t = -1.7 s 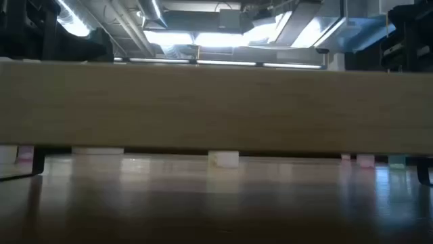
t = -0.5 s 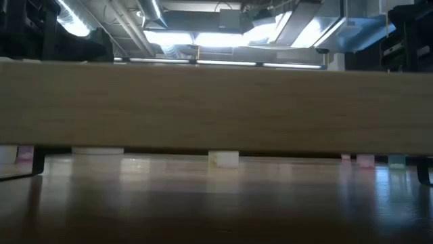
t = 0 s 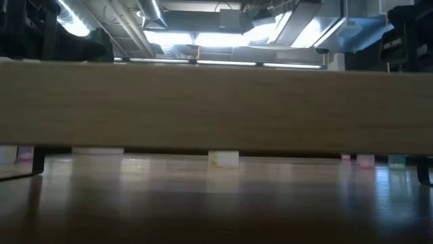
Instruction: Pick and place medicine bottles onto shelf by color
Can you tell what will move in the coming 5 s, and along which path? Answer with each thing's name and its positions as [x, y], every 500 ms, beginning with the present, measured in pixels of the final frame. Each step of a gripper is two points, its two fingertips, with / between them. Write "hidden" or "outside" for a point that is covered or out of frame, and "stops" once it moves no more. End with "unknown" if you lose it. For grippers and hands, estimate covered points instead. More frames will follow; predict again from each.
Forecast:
left gripper: [101, 53]/[107, 50] [89, 38]/[94, 36] [76, 22]/[81, 21] [74, 18]/[80, 17] [81, 22]/[86, 21] [88, 24]/[92, 23] [92, 24]/[97, 23] [97, 24]/[101, 23] [98, 24]/[102, 22] [94, 23]/[98, 20] [94, 29]/[101, 19]
right gripper: [380, 54]/[384, 58] [380, 56]/[384, 60] [380, 58]/[384, 62] [380, 60]/[384, 64] [380, 62]/[384, 66] [380, 61]/[385, 64] [383, 45]/[387, 47] [386, 29]/[390, 30] [388, 19]/[392, 20] stops

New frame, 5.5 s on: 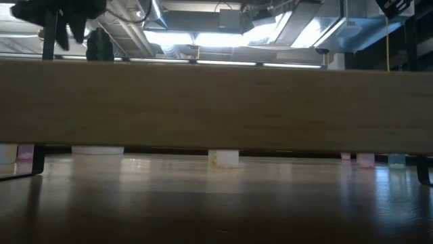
left gripper: [67, 51]/[80, 44] [60, 61]/[73, 57] [53, 71]/[65, 69] [50, 73]/[63, 72] [52, 75]/[67, 73] [58, 80]/[74, 78] [65, 86]/[82, 84] [72, 91]/[91, 90] [122, 81]/[141, 80] [115, 86]/[137, 86] [76, 102]/[99, 100]

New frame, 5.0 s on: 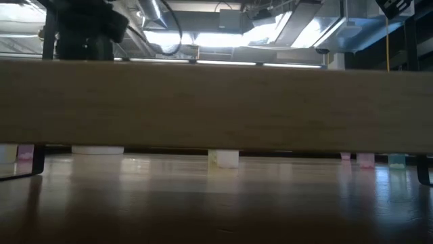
white medicine bottle: [4, 140] [4, 140] [4, 140] [4, 140] [4, 140] [4, 140] [4, 140] [4, 140] [4, 140] hidden [78, 34]
left gripper: [76, 102]/[99, 100] [43, 109]/[68, 107] [18, 116]/[47, 115] [6, 122]/[35, 122] [0, 126]/[28, 126] [0, 127]/[23, 127] [0, 127]/[18, 127] [0, 127]/[18, 127] [5, 112]/[25, 112] [27, 68]/[46, 68] [66, 23]/[79, 24]

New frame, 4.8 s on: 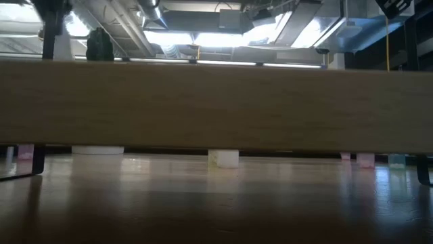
white medicine bottle: [60, 43] [107, 21] [129, 8] hidden hidden hidden hidden hidden hidden hidden hidden
left gripper: [47, 33]/[61, 33] [93, 10]/[105, 11] outside outside outside outside outside outside outside outside outside

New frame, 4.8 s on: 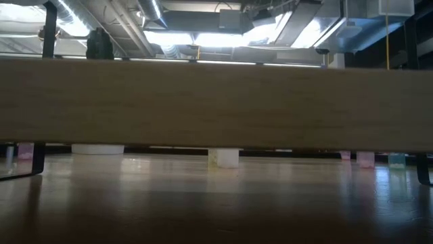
left gripper: outside outside outside [72, 5]/[80, 6] outside outside outside outside outside [143, 9]/[147, 9] [147, 14]/[152, 12]

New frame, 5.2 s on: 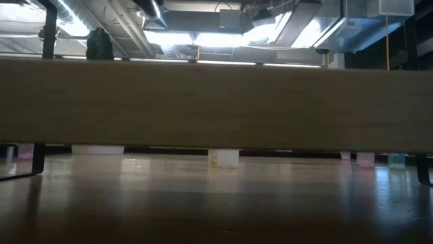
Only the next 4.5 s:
left gripper: [150, 16]/[155, 15] [156, 14]/[161, 13] [162, 12]/[167, 11] [163, 12]/[168, 11] [163, 12]/[168, 11] [164, 11]/[168, 10] [167, 5]/[172, 5] stops
right gripper: outside outside [351, 24]/[353, 28] [345, 29]/[347, 39] [335, 54]/[341, 63] [332, 78]/[343, 86] [332, 95]/[347, 101] [330, 102]/[348, 108] [328, 102]/[347, 108] [327, 102]/[345, 107]

